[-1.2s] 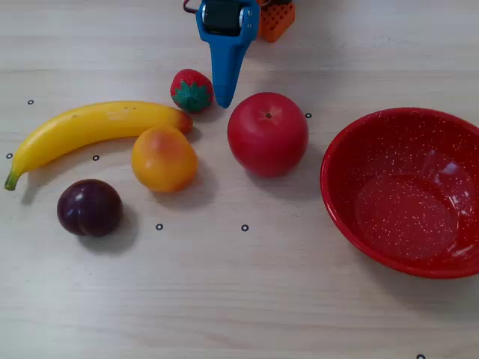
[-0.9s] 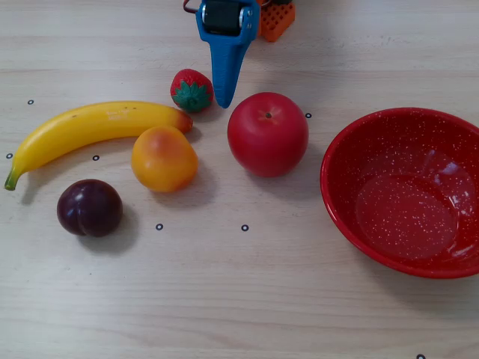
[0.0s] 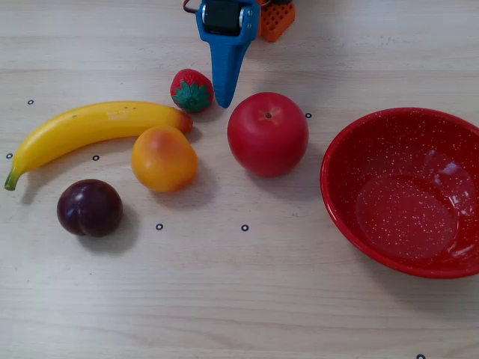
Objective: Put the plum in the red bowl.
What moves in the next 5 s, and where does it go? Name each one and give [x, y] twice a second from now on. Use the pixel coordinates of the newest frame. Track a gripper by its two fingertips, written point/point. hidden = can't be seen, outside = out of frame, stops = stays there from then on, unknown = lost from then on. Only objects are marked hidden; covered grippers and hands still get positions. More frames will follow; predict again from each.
blue robot gripper: [224, 106]/[225, 94] [224, 107]/[226, 95] [198, 91]/[202, 80] [159, 87]/[164, 75] [114, 103]/[120, 86] [79, 179]/[101, 131] [67, 218]/[96, 154] [66, 237]/[96, 168] [74, 244]/[100, 174] [79, 255]/[102, 183] [78, 255]/[97, 184]

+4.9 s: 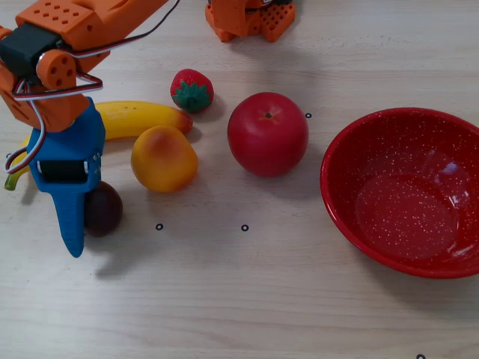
dark purple plum: [90, 208] [93, 207] [85, 187] [110, 143] [295, 49] [430, 55] [410, 136] [382, 206] [385, 214] [389, 221] [393, 224]
blue robot gripper: [76, 256]/[97, 184] [83, 248]/[97, 184] [72, 225]/[88, 163] [98, 179]/[110, 121] [312, 79]/[272, 42] [462, 88]/[397, 58] [433, 173]/[381, 126] [473, 185]/[389, 133] [351, 108]/[312, 76] [244, 49]/[244, 32] [222, 73]/[225, 56]

